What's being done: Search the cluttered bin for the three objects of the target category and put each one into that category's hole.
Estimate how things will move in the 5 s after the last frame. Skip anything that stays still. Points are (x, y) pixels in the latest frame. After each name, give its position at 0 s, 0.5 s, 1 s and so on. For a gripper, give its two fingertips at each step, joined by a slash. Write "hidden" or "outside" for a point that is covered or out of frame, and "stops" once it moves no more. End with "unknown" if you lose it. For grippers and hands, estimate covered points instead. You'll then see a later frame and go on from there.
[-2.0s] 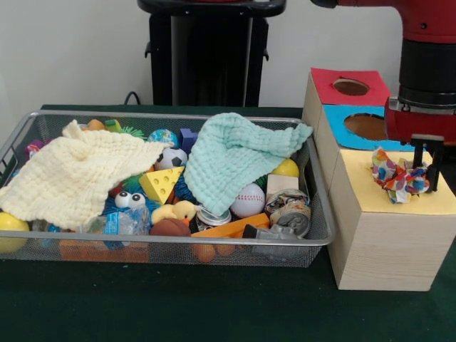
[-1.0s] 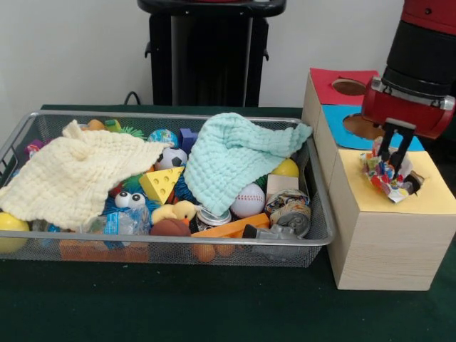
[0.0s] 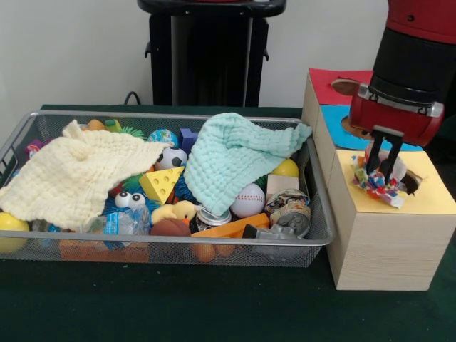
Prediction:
crumpled multicolored paper: (380, 177) (381, 179) (384, 180) (387, 179) (392, 176) stops
gripper: (369, 180)/(369, 180) (370, 184)/(370, 184) (374, 186)/(374, 186) (378, 183)/(378, 183) (388, 180)/(388, 180) (390, 183)/(390, 183) (394, 188)/(386, 186) (396, 189)/(384, 187) (398, 184)/(384, 182) (413, 154)/(393, 151) (430, 130)/(398, 127)

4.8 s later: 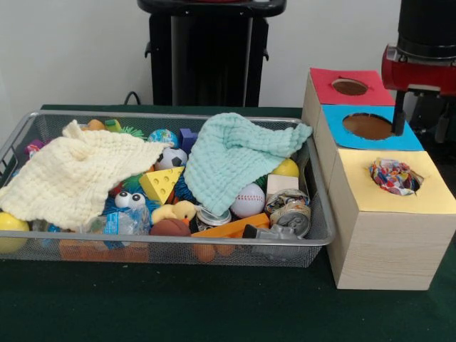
gripper: (428, 139)/(397, 135) (414, 119)/(382, 115) (353, 124)/(322, 117) (298, 110)/(269, 101) (282, 73)/(254, 65) (264, 56)/(238, 48) (216, 69)/(194, 59) (187, 77)/(167, 67) (178, 100)/(158, 90) (175, 114)/(156, 105) (166, 119)/(148, 110)

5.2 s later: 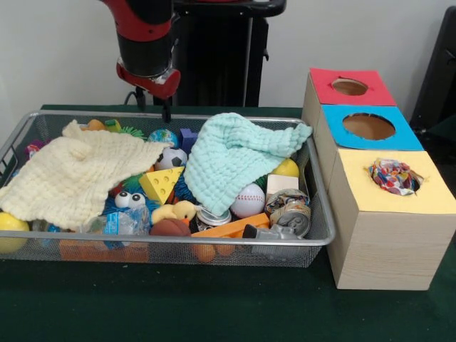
gripper: (160, 119)/(142, 110) (143, 133)/(125, 125) (133, 154)/(115, 145) (132, 152)/(114, 143) (124, 120)/(105, 111) (115, 117)/(96, 107) (116, 137)/(97, 128) (115, 148)/(96, 139) (113, 153)/(94, 144) (102, 156)/(100, 155) (105, 155)/(105, 155)

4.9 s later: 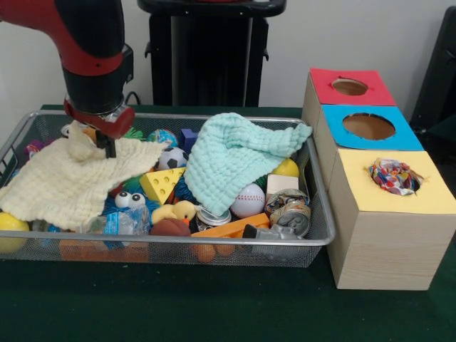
cream cloth: (76, 177) (83, 172) (138, 162) (179, 164) (187, 165) stops
gripper: (103, 156)/(103, 156) (148, 137)/(148, 137) (210, 128)/(210, 128) (252, 129)/(252, 129) (279, 131)/(255, 129) (286, 124)/(261, 122) (229, 103)/(205, 98) (166, 114)/(143, 106) (128, 139)/(106, 130) (102, 148)/(81, 138) (75, 153)/(55, 143)

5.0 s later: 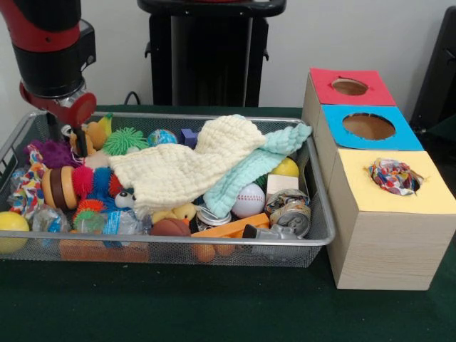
crumpled multicolored paper: (28, 188) (28, 188) (28, 188) (28, 188) (28, 188) (26, 188) (25, 190) (28, 197) stops
gripper: (75, 153)/(55, 143) (72, 156)/(53, 146) (71, 162)/(52, 152) (57, 158)/(39, 148) (40, 160)/(21, 149) (30, 167)/(11, 155) (33, 187)/(12, 176) (53, 201)/(32, 190) (54, 201)/(33, 190) (54, 201)/(33, 190) (42, 196)/(42, 196)

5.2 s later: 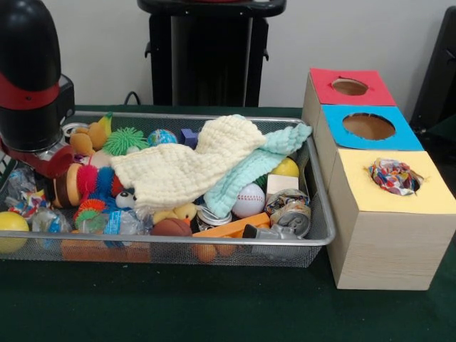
crumpled multicolored paper: (30, 199) (46, 179) (104, 145) (136, 143) (176, 134) (225, 117) (264, 99) (287, 92) (311, 87) (335, 98) (345, 119)
gripper: (42, 197)/(42, 197) (59, 168)/(59, 168) (107, 126)/(107, 126) (136, 124)/(136, 124) (174, 118)/(174, 118) (228, 101)/(228, 101) (263, 85)/(263, 85) (287, 76)/(287, 76) (308, 69)/(308, 69) (333, 80)/(333, 80) (345, 105)/(345, 105)

